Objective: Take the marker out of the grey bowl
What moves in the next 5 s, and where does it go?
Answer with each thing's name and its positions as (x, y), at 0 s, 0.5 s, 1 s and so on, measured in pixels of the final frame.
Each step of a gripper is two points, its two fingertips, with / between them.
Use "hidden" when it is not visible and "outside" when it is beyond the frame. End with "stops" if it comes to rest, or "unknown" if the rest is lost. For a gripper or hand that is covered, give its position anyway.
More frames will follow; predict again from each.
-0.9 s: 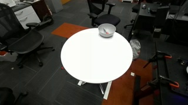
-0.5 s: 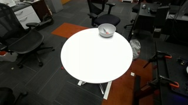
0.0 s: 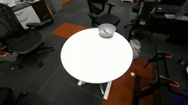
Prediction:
gripper: (146, 25)/(141, 30) (126, 15)/(116, 16) (120, 13)/(109, 14) (116, 15)/(106, 16) (112, 19)/(103, 20) (111, 24)/(102, 25) (112, 27)/(103, 28) (111, 28)/(103, 29) (111, 30)/(103, 31) (108, 31)/(104, 31) (106, 30)/(105, 31)

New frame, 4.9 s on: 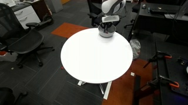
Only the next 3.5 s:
grey marker with red cap: (106, 31) (104, 28) (104, 27) (103, 40) (103, 50) (104, 53) (104, 54) (104, 54)
gripper: (107, 31)/(105, 31) (104, 26)/(103, 26) (103, 23)/(101, 24) (99, 37)/(97, 38) (98, 48)/(96, 50) (99, 50)/(98, 52) (100, 50)/(99, 52) (100, 45)/(96, 51)

